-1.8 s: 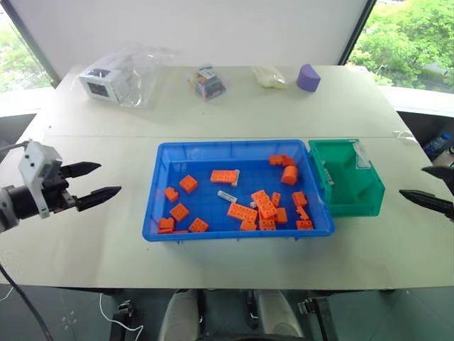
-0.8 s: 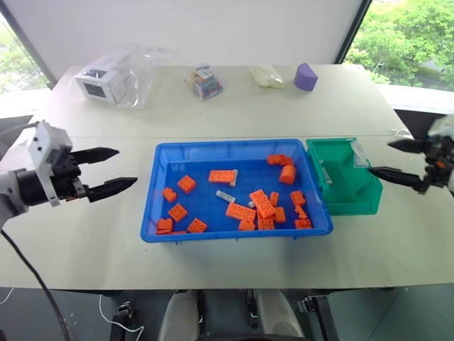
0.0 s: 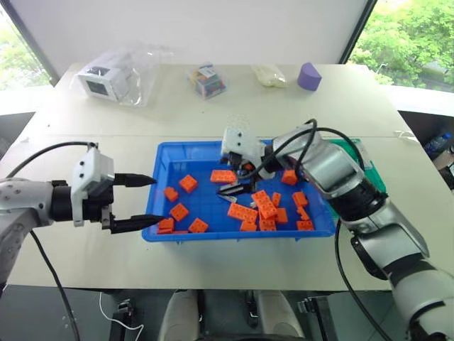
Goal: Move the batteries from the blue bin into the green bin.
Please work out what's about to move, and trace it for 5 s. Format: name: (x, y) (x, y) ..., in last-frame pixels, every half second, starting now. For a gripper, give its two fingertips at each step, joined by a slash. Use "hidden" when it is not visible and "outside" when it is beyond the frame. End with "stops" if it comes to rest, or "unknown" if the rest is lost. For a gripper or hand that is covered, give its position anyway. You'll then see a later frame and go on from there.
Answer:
grey battery: (226, 196) (226, 196) (226, 196) (226, 195) (228, 194) hidden (347, 188) stops
long orange brick: (223, 176) (223, 176) (223, 176) (223, 176) (223, 176) (225, 175) (220, 175) (221, 175) (219, 175) (209, 175) (202, 178)
left gripper: (157, 182)/(165, 218) (161, 173)/(169, 210) (164, 175)/(170, 210) (165, 167)/(172, 204) (164, 164)/(171, 199) (178, 167)/(183, 203) (188, 167)/(191, 203) (189, 165)/(192, 200) (184, 164)/(190, 199) (179, 162)/(187, 198) (186, 158)/(194, 195)
right gripper: (220, 162)/(216, 193) (218, 183)/(214, 193) (224, 188)/(219, 195) (224, 188)/(219, 194) (225, 190)/(220, 198) (257, 154)/(255, 159) (338, 154)/(325, 163) (269, 144)/(258, 165) (231, 157)/(224, 174) (207, 173)/(202, 183) (194, 168)/(192, 188)

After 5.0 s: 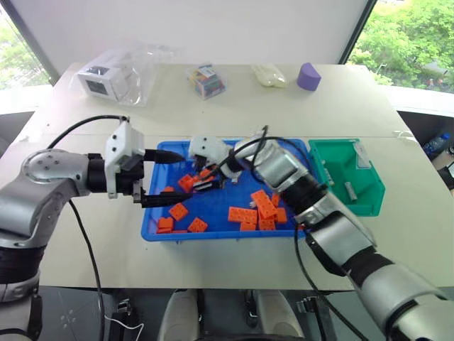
grey battery: (234, 175) (234, 174) (233, 173) (256, 157) (307, 151) (340, 168) hidden (328, 168) (328, 168) hidden hidden
long orange brick: (202, 178) (208, 185) (213, 190) stops
long orange brick: (263, 204) (263, 204) (263, 204) (263, 204) (263, 204) (263, 204) (263, 204) (261, 203) (259, 201) (212, 177) (204, 169)
square orange brick: (279, 215) (279, 215) (279, 215) (279, 215) (279, 215) (279, 215) (279, 215) (279, 215) (285, 221) stops
small orange brick: (275, 199) (275, 199) (275, 199) (275, 199) (275, 199) (275, 199) (275, 199) (275, 199) (287, 205) (292, 208) (293, 209)
left gripper: (186, 158)/(194, 195) (189, 160)/(196, 195) (192, 161)/(198, 196) (194, 159)/(200, 194) (201, 157)/(207, 193) (212, 157)/(216, 191) (205, 157)/(210, 192) (202, 158)/(206, 193) (202, 158)/(206, 193) (200, 156)/(205, 191) (195, 158)/(201, 193)
right gripper: (194, 168)/(192, 188) (219, 165)/(213, 185) (238, 162)/(230, 183) (258, 149)/(248, 168) (309, 145)/(294, 160) (356, 150)/(332, 166) (294, 166)/(278, 187) (265, 188)/(251, 211) (266, 194)/(255, 211) (219, 171)/(211, 187) (244, 164)/(238, 190)

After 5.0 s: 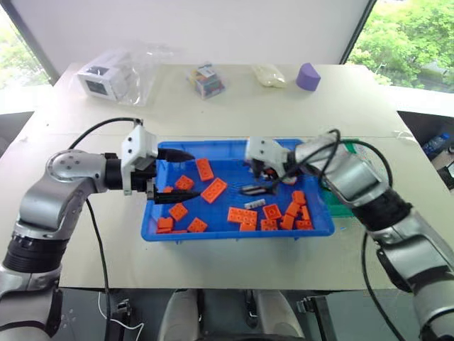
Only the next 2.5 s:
grey battery: (255, 204) (255, 204) (255, 205) (255, 205) (255, 202) (344, 144)
square orange brick: (272, 212) (272, 212) (272, 212) (272, 212) (275, 210) (279, 207)
right gripper: (244, 164)/(238, 190) (250, 183)/(249, 200) (262, 175)/(260, 193) (257, 192)/(256, 209) (251, 198)/(248, 205) (341, 143)/(336, 148)

